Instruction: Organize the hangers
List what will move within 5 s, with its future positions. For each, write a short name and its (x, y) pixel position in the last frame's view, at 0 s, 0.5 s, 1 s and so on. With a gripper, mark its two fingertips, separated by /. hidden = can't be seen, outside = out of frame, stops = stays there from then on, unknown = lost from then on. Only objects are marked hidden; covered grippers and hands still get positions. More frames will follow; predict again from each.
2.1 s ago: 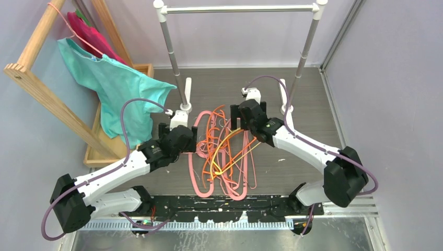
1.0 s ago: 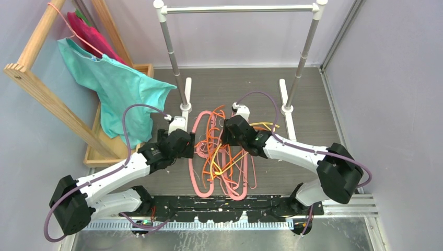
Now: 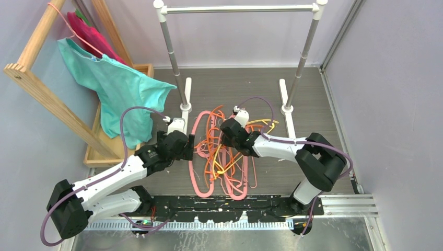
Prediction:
yellow hanger: (241, 144) (241, 140) (234, 115) (202, 63) (190, 50) (187, 42) (184, 38) (180, 37) (179, 44) (184, 53) (185, 49)
pink hanger with metal hook: (230, 150) (237, 145) stops
thin pink wire hanger: (241, 154) (242, 143) stops
robot's right gripper: (224, 137)/(228, 138) (226, 136)/(227, 136) (221, 112)/(222, 112) (192, 65)/(193, 65) (185, 52)/(185, 52) (182, 43)/(182, 44) (181, 40)/(182, 40) (175, 38)/(175, 39) (178, 47)/(182, 54) (204, 64)/(217, 66) (221, 85)/(239, 82)

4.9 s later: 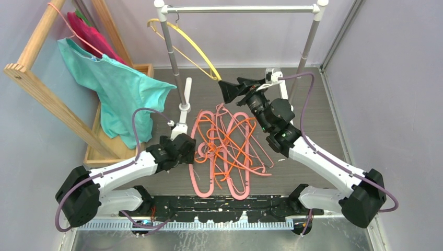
yellow hanger: (185, 49) (185, 52) (183, 54) (180, 55) (175, 54) (173, 51) (173, 50) (172, 50) (173, 52) (179, 53) (183, 54)
pink hanger with metal hook: (239, 144) (239, 144) (239, 143) (239, 141) (228, 106) (212, 58) (196, 40) (192, 38) (196, 43) (201, 52) (201, 50)
robot's right gripper: (220, 81)/(238, 78) (224, 131)/(230, 128) (227, 155)/(232, 152) (231, 158)/(232, 158) (221, 118)/(222, 118) (200, 57)/(201, 57) (184, 44)/(185, 44) (181, 44)/(182, 44) (180, 50)/(191, 54) (207, 69)/(225, 67) (229, 93)/(244, 89)

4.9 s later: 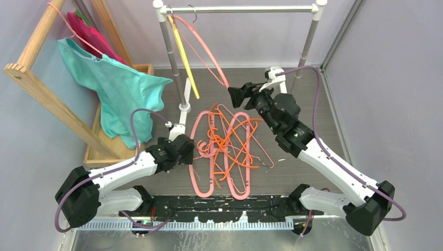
yellow hanger: (183, 54) (184, 50) (188, 53) (181, 54) (178, 55) (178, 53) (175, 52) (173, 51) (173, 51) (169, 50) (178, 53)
pink hanger with metal hook: (201, 50) (206, 50) (204, 52) (203, 52) (202, 54) (197, 54) (196, 54) (195, 53) (192, 53) (188, 53) (187, 53)
orange plastic hanger: (228, 139) (228, 139) (228, 139) (235, 135) (247, 112) (243, 86) (230, 57) (221, 41) (211, 40) (196, 40) (193, 40)
robot's right gripper: (229, 88)/(246, 85) (227, 151)/(235, 146) (228, 162)/(235, 157) (233, 154)/(234, 153) (247, 127)/(249, 127) (237, 104)/(238, 104) (227, 78)/(228, 77) (216, 59)/(217, 59) (206, 57)/(207, 57) (189, 56)/(190, 57) (187, 61)/(190, 63)

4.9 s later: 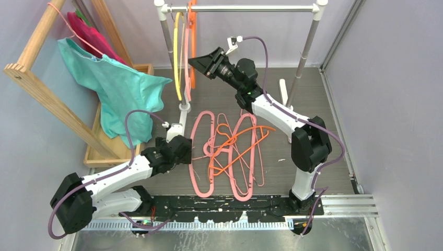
pink hanger with metal hook: (187, 53) (190, 54) (194, 53) (196, 53) (194, 53) (195, 52) (196, 52) (196, 51) (196, 52) (194, 53) (192, 53)
orange plastic hanger: (192, 39) (199, 50) (201, 50) (201, 51) (200, 51) (200, 51) (202, 51) (203, 50) (202, 50) (199, 51) (198, 52)
orange plastic hanger: (236, 148) (236, 148) (236, 148) (236, 148) (236, 148) (236, 144) (237, 134) (251, 111) (250, 98) (248, 94) (238, 71)
thin pink wire hanger: (247, 146) (247, 146) (247, 146) (247, 146) (247, 146) (241, 142) (232, 136) stops
robot's right gripper: (187, 61)/(190, 63) (206, 66)/(216, 66) (220, 98)/(234, 96) (225, 144)/(234, 144) (212, 148)/(220, 151) (215, 149)/(216, 149) (224, 144)/(225, 144) (239, 120)/(240, 120) (241, 111)/(241, 111) (241, 113)/(241, 113) (231, 85)/(231, 85)

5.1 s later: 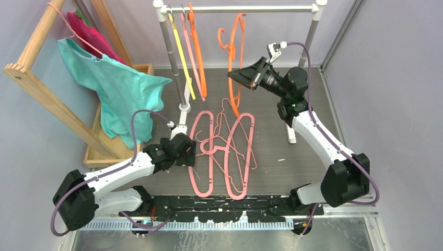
yellow hanger: (181, 53) (178, 54) (176, 53) (174, 53) stops
pink hanger with metal hook: (192, 53) (190, 54) (190, 54) (186, 54) (186, 54) (183, 53) (182, 52) stops
orange plastic hanger: (197, 52) (196, 52) (197, 52) (193, 52) (191, 52) (189, 51) (188, 51) (188, 50) stops
orange plastic hanger: (234, 62) (220, 46) (213, 41) (205, 43) (200, 48) (199, 50) (202, 51) (197, 49) stops
thin pink wire hanger: (232, 136) (232, 136) (232, 136) (232, 136) (232, 136) (232, 136) (233, 136) (241, 134) (243, 117) (244, 69) (229, 48)
robot's left gripper: (172, 156)/(192, 158) (172, 155)/(192, 157) (172, 154)/(192, 157) (172, 154)/(192, 157) (172, 154)/(192, 157) (173, 151)/(193, 153) (170, 150)/(190, 149) (170, 151)/(190, 150) (170, 151)/(190, 151) (170, 153)/(190, 153) (170, 154)/(190, 155)
robot's right gripper: (228, 74)/(228, 74) (213, 57)/(213, 57) (207, 48)/(207, 49) (200, 51)/(200, 52) (211, 65)/(216, 68) (225, 128)/(234, 127) (233, 151)/(240, 149) (237, 151)/(238, 151) (240, 136)/(241, 136) (233, 91)/(233, 91) (222, 70)/(223, 70)

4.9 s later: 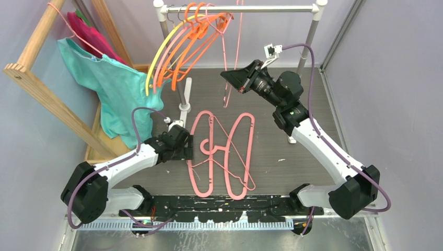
yellow hanger: (172, 50) (172, 51) (172, 51) (173, 52) (176, 54) (181, 54) (186, 53) stops
pink hanger with metal hook: (181, 49) (181, 49) (181, 52) (184, 54) (187, 54) (192, 54) (195, 53) (197, 52) stops
orange plastic hanger: (187, 46) (188, 48) (189, 49) (192, 51) (194, 52) (198, 52) (201, 51) (204, 50) stops
orange plastic hanger: (197, 46) (196, 46) (200, 50) (201, 51) (206, 51) (209, 51) (209, 51) (211, 50) (213, 49) stops
thin pink wire hanger: (229, 49) (226, 46) (220, 52) (220, 54) (221, 54) (220, 54) (221, 54) (221, 54) (222, 53) (224, 53) (227, 53)
thin pink wire hanger: (225, 156) (225, 156) (225, 156) (225, 156) (225, 156) (225, 156) (232, 149) (255, 118) (257, 115) (255, 121) (255, 124)
robot's right gripper: (222, 72)/(223, 72) (219, 65)/(220, 65) (221, 72)/(228, 75) (230, 121)/(240, 120) (220, 168)/(226, 163) (220, 169)/(223, 166) (226, 163)/(226, 162) (247, 128)/(248, 128) (253, 124)/(253, 124) (252, 131)/(252, 131) (251, 139)/(251, 139)

